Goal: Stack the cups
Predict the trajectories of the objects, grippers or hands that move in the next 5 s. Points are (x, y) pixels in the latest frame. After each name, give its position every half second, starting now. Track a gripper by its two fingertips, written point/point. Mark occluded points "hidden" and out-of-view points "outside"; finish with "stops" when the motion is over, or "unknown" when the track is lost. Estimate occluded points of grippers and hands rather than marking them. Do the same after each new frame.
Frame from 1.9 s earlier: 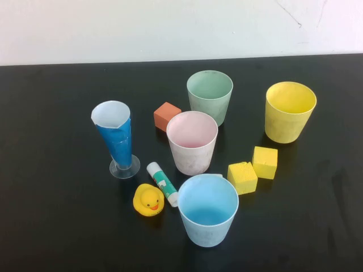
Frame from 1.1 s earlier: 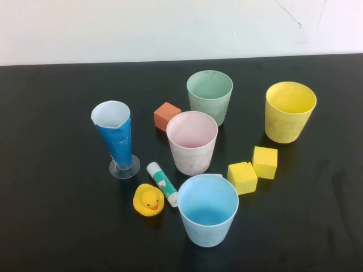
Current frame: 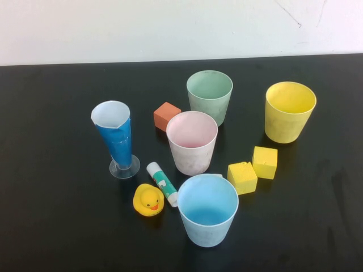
light blue cup: (208, 210) (208, 210) (208, 210) (208, 210) (208, 210) (207, 196) (203, 160) (199, 125) (194, 116) (191, 126) (192, 136)
robot's left gripper: outside outside outside (56, 173)/(56, 173) (140, 143)/(161, 154) (161, 166)/(177, 175) (162, 151)/(163, 151) (133, 90)/(134, 90) (135, 74)/(136, 74) (139, 100)/(149, 103) (111, 52)/(114, 53)

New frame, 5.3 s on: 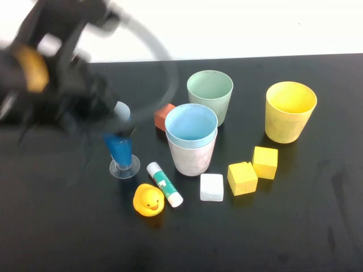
yellow cup: (290, 112) (290, 112) (290, 112) (292, 80) (270, 42) (229, 63) (222, 73) (224, 79) (226, 85) (232, 56) (223, 48)
green cup: (210, 98) (210, 98) (210, 98) (210, 98) (210, 98) (210, 98) (211, 98) (216, 97) (220, 96) (224, 64) (215, 56)
robot's left gripper: (78, 92)/(78, 92) (46, 207)/(46, 208) (43, 214)/(43, 215) (43, 214)/(43, 214) (44, 211)/(44, 212) (47, 212)/(47, 212) (48, 213)/(48, 213) (48, 213)/(48, 213) (48, 213)/(48, 213) (47, 217)/(47, 217) (48, 218)/(48, 218)
robot's right gripper: outside outside (288, 84)/(304, 70) (287, 90)/(289, 89) outside (227, 59)/(228, 58) (224, 57)/(225, 56) (220, 79)/(230, 69) (222, 93)/(225, 90) (238, 50)/(241, 47) (195, 56)/(197, 52)

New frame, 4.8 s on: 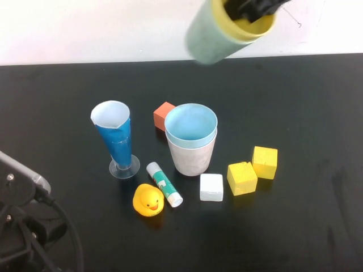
yellow cup: (234, 22) (208, 87) (204, 100) (193, 119) stops
green cup: (223, 29) (202, 96) (200, 109) (193, 128) stops
robot's left gripper: (47, 218)/(47, 218) (48, 218)/(48, 218) (48, 217)/(48, 217) (47, 217)/(47, 217) outside outside stops
robot's right gripper: (225, 15)/(227, 11) (202, 84)/(204, 81) (201, 87)/(205, 81) (206, 70)/(211, 63) (269, 60)/(269, 59) outside outside outside outside outside outside

